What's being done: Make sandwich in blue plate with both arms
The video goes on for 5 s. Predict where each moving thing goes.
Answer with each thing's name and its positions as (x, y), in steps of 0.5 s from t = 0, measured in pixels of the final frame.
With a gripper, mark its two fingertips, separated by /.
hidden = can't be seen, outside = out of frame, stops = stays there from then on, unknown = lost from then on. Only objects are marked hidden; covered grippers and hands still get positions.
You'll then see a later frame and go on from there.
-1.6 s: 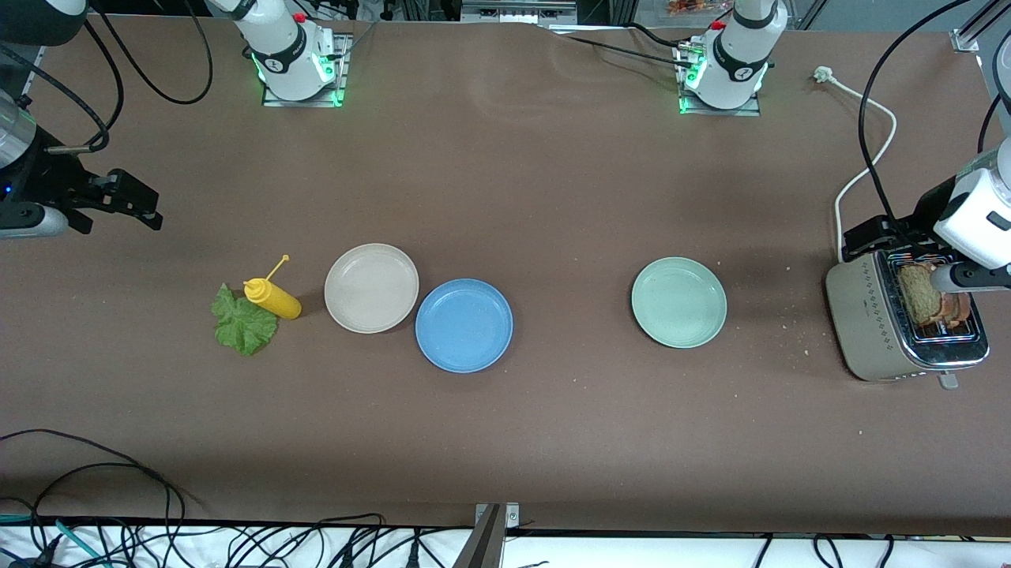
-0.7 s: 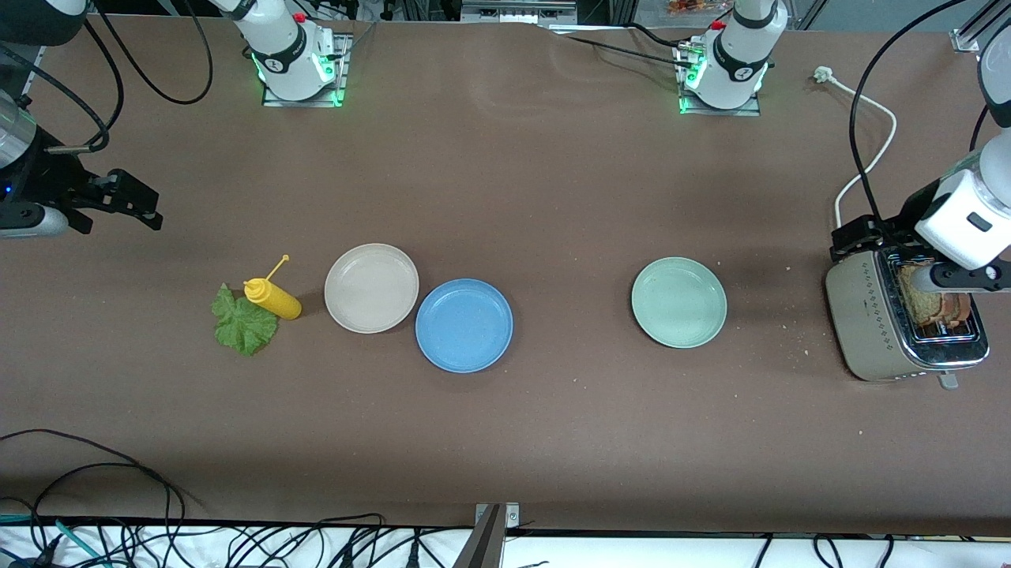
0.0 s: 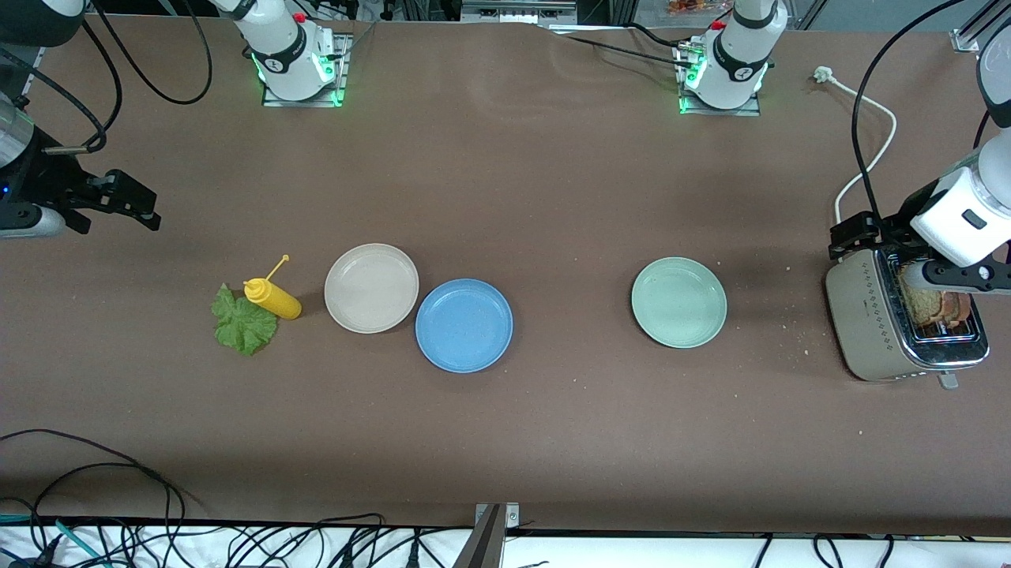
robot's left gripper: (830, 255)/(893, 259) (837, 256)/(899, 259) (837, 256)/(899, 259) (835, 255)/(897, 259) (835, 255)/(897, 259) (835, 255)/(897, 259) (836, 255)/(897, 259) (853, 257)/(915, 258) (898, 264)/(957, 263) (913, 287)/(972, 285) (914, 304)/(966, 300)

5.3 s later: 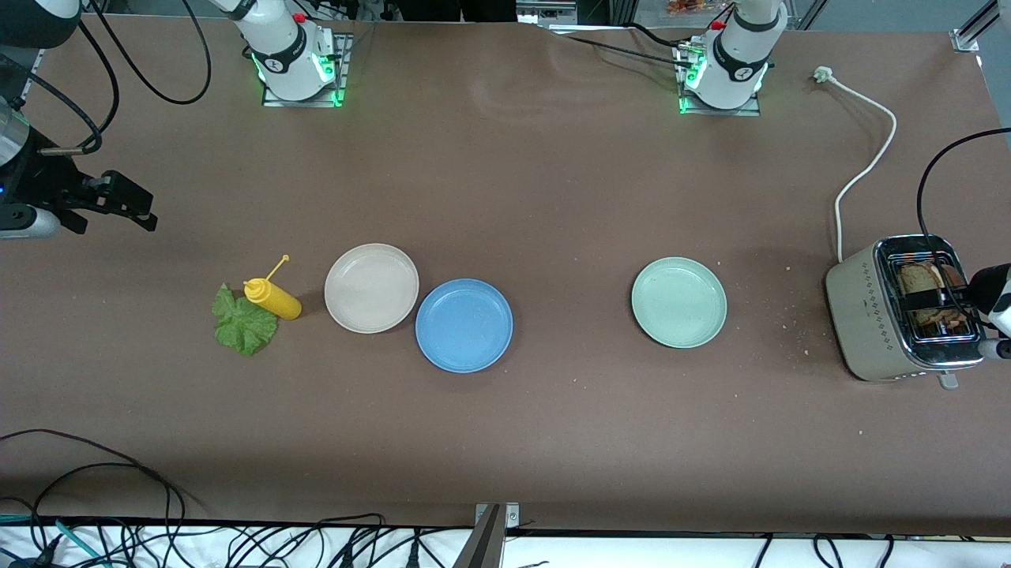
bread slice: (921, 295) (921, 295) (921, 295) (915, 295) (914, 293) (888, 279) (840, 256) (675, 259) (532, 293) (485, 315) (455, 328)
robot's left gripper: (901, 306)/(951, 303) (906, 305)/(956, 301) (902, 304)/(953, 301) (898, 301)/(928, 300) (909, 298)/(917, 298) (933, 275)/(939, 275) (865, 252)/(871, 252) (679, 252)/(684, 251) (534, 290)/(538, 288) (452, 305)/(456, 304) (460, 323)/(464, 321)

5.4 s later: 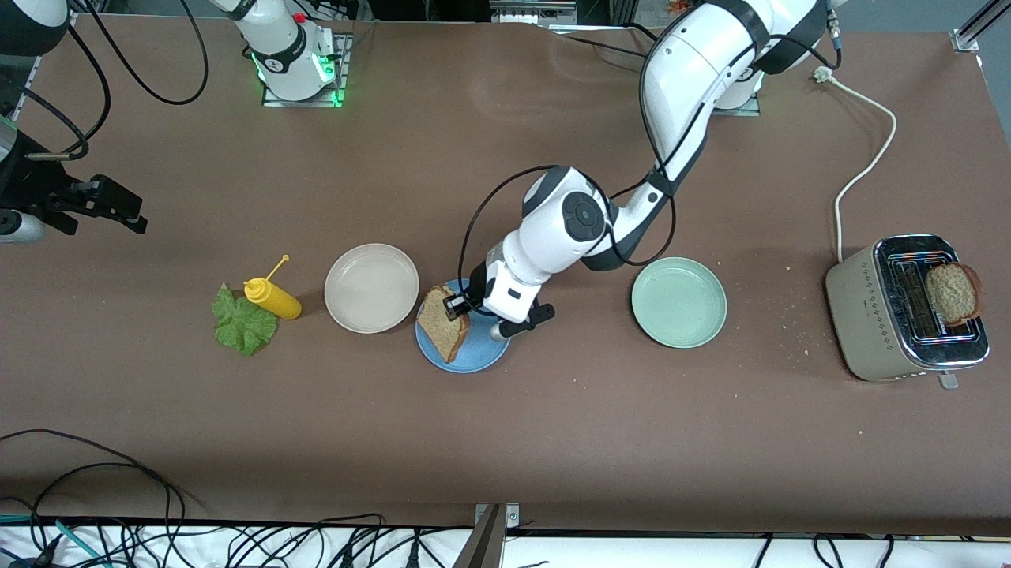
robot's left gripper: (447, 315)/(450, 314) (445, 313)/(449, 312) (447, 314)/(451, 313) (444, 319)/(457, 315) (450, 321)/(486, 306) (482, 309)/(520, 292) (590, 328)/(633, 306) (703, 316)/(757, 303) (784, 292)/(844, 293) (788, 283)/(846, 283) (791, 267)/(848, 268)
robot's right gripper: (77, 229)/(141, 228) (77, 229)/(141, 228) (77, 229)/(141, 228) (77, 229)/(141, 228) (77, 229)/(141, 228) (77, 229)/(141, 228) (71, 231)/(134, 232) (74, 238)/(135, 240) (111, 268)/(168, 269) (123, 270)/(180, 264) (134, 277)/(188, 271)

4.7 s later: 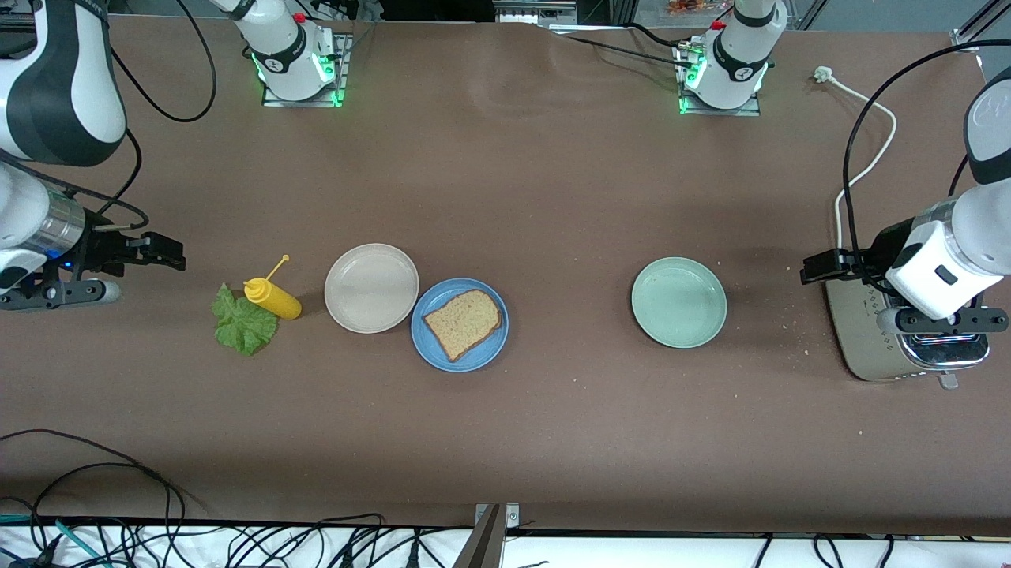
green lettuce leaf: (243, 320) (243, 320) (243, 320) (243, 320) (243, 320) (240, 321) (236, 320) (224, 307) (209, 283) (220, 269) (285, 278)
robot's left gripper: (801, 278)/(857, 279) (789, 263)/(847, 264) (788, 245)/(847, 244) (796, 252)/(855, 249) (783, 251)/(841, 250) (769, 253)/(827, 253) stops
robot's right gripper: (124, 271)/(180, 265) (142, 284)/(193, 278) (155, 293)/(201, 285) (189, 308)/(231, 299) (205, 323)/(246, 312) (211, 329)/(239, 320) (219, 328)/(225, 326) (198, 312)/(203, 310) (176, 283)/(181, 281) (179, 267)/(185, 265) (256, 274)/(262, 272)

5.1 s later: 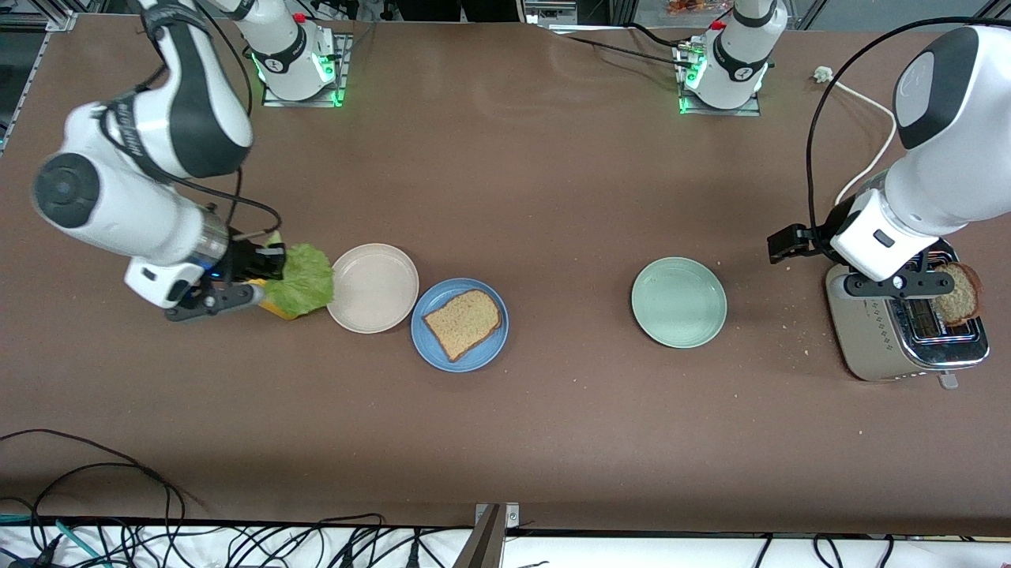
green lettuce leaf: (295, 279) (366, 299) (422, 314) (445, 322) (464, 330) stops
robot's right gripper: (271, 276)/(277, 275) (348, 294)/(353, 294) (402, 303)/(407, 304) (440, 319)/(445, 320) (448, 323)/(453, 324) (444, 320)/(457, 323) (428, 315)/(468, 326) (400, 323)/(442, 333) (341, 310)/(387, 314) (275, 295)/(325, 287) (227, 280)/(273, 256)

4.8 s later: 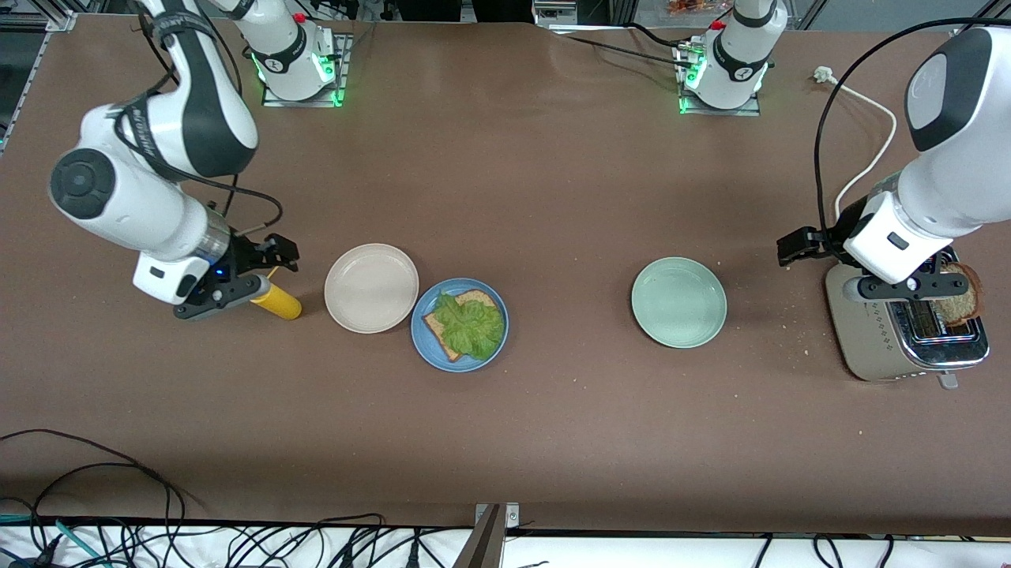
bread slice: (951, 293) (951, 293) (951, 293) (951, 293) (951, 293) (951, 293) (951, 293) (951, 293) (953, 294) (950, 288) (938, 266)
yellow mustard bottle: (273, 297) (273, 297) (273, 297) (273, 297) (273, 297) (273, 297) (273, 297) (275, 295) (273, 303) (280, 309) (305, 309)
robot's left gripper: (780, 261)/(837, 259) (788, 262)/(845, 259) (791, 263)/(848, 260) (841, 266)/(901, 265) (942, 267)/(1004, 272) (954, 304)/(1009, 306) (955, 303)/(1006, 301) (936, 296)/(977, 295) (945, 297)/(953, 297) (954, 295)/(959, 296) (986, 252)/(991, 253)
robot's right gripper: (244, 286)/(292, 268) (203, 272)/(243, 239) (187, 278)/(212, 236) (211, 293)/(222, 250) (240, 304)/(246, 262) (262, 312)/(266, 271) (276, 320)/(282, 280) (285, 313)/(288, 292) (284, 312)/(286, 303) (274, 320)/(275, 312) (275, 318)/(277, 310)

